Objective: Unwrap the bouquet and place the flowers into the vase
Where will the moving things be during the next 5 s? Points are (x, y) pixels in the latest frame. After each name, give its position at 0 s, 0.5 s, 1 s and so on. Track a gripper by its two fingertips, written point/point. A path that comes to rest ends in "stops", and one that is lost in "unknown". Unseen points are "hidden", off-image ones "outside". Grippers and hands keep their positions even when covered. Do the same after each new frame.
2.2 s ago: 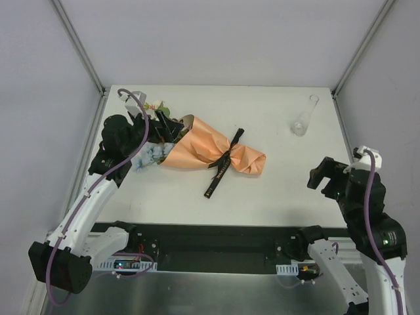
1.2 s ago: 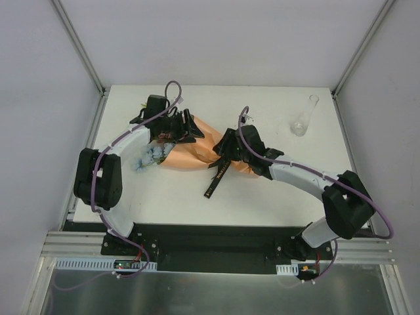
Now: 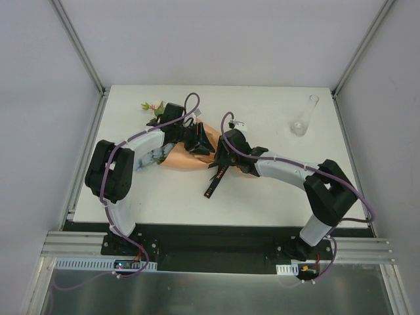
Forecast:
orange wrapping paper: (210, 151) (209, 152) (204, 155) stops
robot's left gripper: (211, 153)/(215, 150) (211, 155)/(215, 153) (210, 156)/(212, 154) (207, 162)/(207, 161) (207, 162)/(208, 161) (207, 162)/(208, 161) (206, 156)/(210, 154) (206, 151)/(210, 150) stops
robot's right gripper: (215, 157)/(224, 158) (217, 158)/(217, 158) (218, 154)/(218, 154) (222, 148)/(222, 148) (241, 116)/(241, 116) (272, 108)/(272, 108) (257, 131)/(273, 133) (216, 161)/(235, 158) (217, 171)/(221, 170) (219, 174)/(219, 174) (207, 195)/(216, 192)

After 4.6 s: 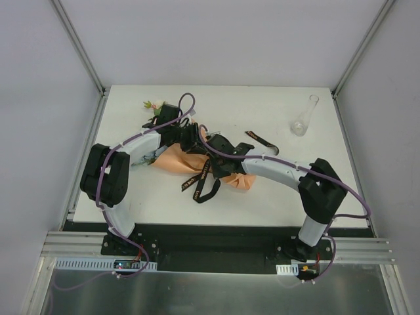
black printed ribbon: (220, 169) (220, 172) (220, 172) (220, 172) (220, 172) (220, 172) (220, 172) (223, 170) (241, 156) (255, 156) (255, 176)
robot's left gripper: (207, 152)/(210, 150) (206, 152)/(211, 150) (208, 155)/(211, 153) (209, 157)/(211, 156) (209, 158)/(211, 156) (210, 162)/(212, 160) stops
robot's right gripper: (217, 175)/(217, 175) (210, 187)/(220, 184) (218, 162)/(223, 163) (217, 163)/(221, 164) (219, 165)/(220, 165) (217, 165)/(219, 165) (218, 164)/(218, 164) (218, 160)/(218, 160) (230, 142)/(230, 142) (363, 121)/(363, 121) outside

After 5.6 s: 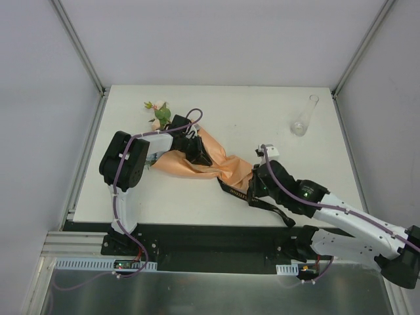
black printed ribbon: (255, 201) (256, 204) (257, 206) (253, 206) (289, 204) (326, 204) (320, 207) (332, 203) (340, 202) stops
robot's left gripper: (211, 164)/(212, 163) (211, 163)/(213, 162) (211, 163)/(213, 162) (211, 163)/(213, 162) (211, 163)/(213, 162) (211, 163)/(213, 162) (210, 154)/(217, 151) (207, 147)/(217, 145) (199, 139)/(211, 140) (178, 128)/(190, 124) (179, 131)/(190, 126)
robot's right gripper: (250, 183)/(250, 183) (263, 201)/(264, 201) (265, 201)/(287, 207) (259, 204)/(273, 205) (288, 187)/(288, 187) (367, 157)/(367, 157) (343, 195)/(344, 196) (302, 171)/(319, 182) (232, 184)/(253, 176) (226, 185)/(242, 171) (239, 169)/(257, 157)

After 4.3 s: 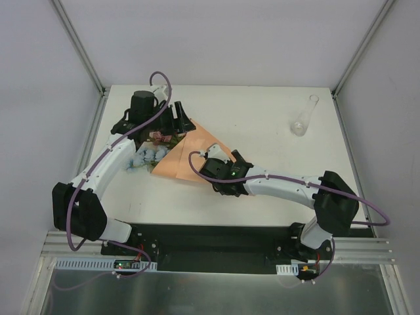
orange wrapping paper: (205, 159) (205, 159) (215, 154) (218, 152) (222, 149) (227, 154) (228, 157) (224, 158) (219, 170) (218, 176) (215, 173)
blue flower stem: (174, 161) (174, 161) (174, 161) (174, 161) (174, 161) (178, 166) (180, 168) (179, 169) (179, 169) (179, 169) (177, 164)
pink rose stem: (194, 151) (194, 151) (194, 151) (194, 151) (194, 151) (199, 155) (202, 157) (202, 157) (202, 157) (202, 157) (200, 153)
cream flower stem with leaves: (184, 136) (184, 136) (184, 136) (184, 136) (184, 136) (189, 140) (192, 142) (192, 142) (192, 142) (192, 142) (189, 138)
robot's left gripper: (182, 129)/(195, 127) (179, 132)/(190, 127) (180, 131)/(191, 126) (184, 139)/(197, 132) (186, 129)/(199, 125) (194, 140)/(206, 137) (196, 149)/(206, 147) (186, 176)/(195, 179) (190, 163)/(199, 166) (192, 195)/(207, 193) (187, 179)/(203, 172)
robot's right gripper: (228, 182)/(245, 169) (231, 179)/(248, 166) (261, 142)/(283, 136) (262, 163)/(286, 162) (257, 185)/(278, 182) (265, 188)/(287, 185) (263, 188)/(284, 187) (256, 170)/(278, 171) (241, 202)/(256, 201) (242, 204)/(255, 204) (232, 184)/(248, 182)

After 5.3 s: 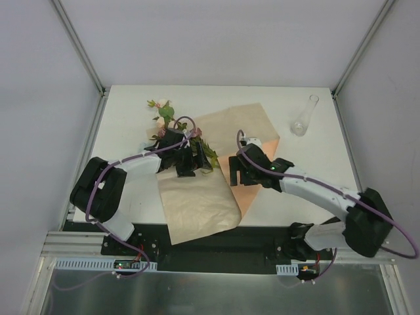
orange wrapping paper: (213, 169) (213, 169) (213, 169) (216, 169) (219, 170) (222, 171) (224, 172) stops
robot's left gripper: (196, 174)/(212, 168) (212, 176)/(227, 173) (216, 173)/(229, 168) (227, 181)/(237, 175) (259, 182)/(271, 181) (271, 203)/(283, 207) (208, 170)/(220, 167) (185, 160)/(193, 150) (190, 158)/(192, 154) stops
robot's right gripper: (232, 180)/(252, 178) (265, 186)/(288, 188) (274, 187)/(295, 190) (277, 190)/(297, 194) (285, 191)/(305, 196) (303, 191)/(324, 199) (273, 184)/(295, 190) (280, 192)/(294, 199) (284, 189)/(299, 196) stops

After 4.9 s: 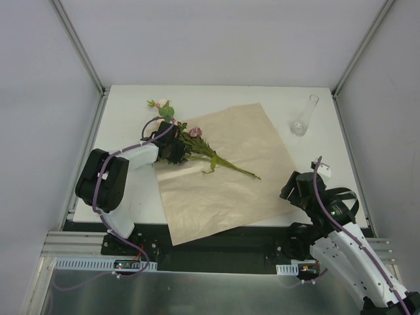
blue flower stem: (173, 156) (176, 140) (178, 123) (224, 126) (225, 133) (224, 134) (225, 132) (234, 128) (243, 125) (290, 91) (336, 52)
robot's left gripper: (187, 159)/(189, 154) (182, 155)/(183, 154) (179, 140)/(180, 139) (225, 147)/(225, 148) (223, 155)/(223, 156) (225, 158)/(225, 159) (222, 156)/(222, 156) (222, 158)/(223, 158) (217, 155)/(225, 163) (200, 141)/(213, 148) (204, 146)/(218, 152)
robot's right gripper: (284, 190)/(299, 197) (284, 189)/(301, 196) (269, 187)/(289, 191) (249, 170)/(261, 167) (225, 157)/(238, 157) (221, 145)/(236, 147) (222, 148)/(235, 150) (218, 142)/(229, 145) (229, 141)/(229, 141) (318, 88)/(318, 88) (378, 25)/(378, 25)

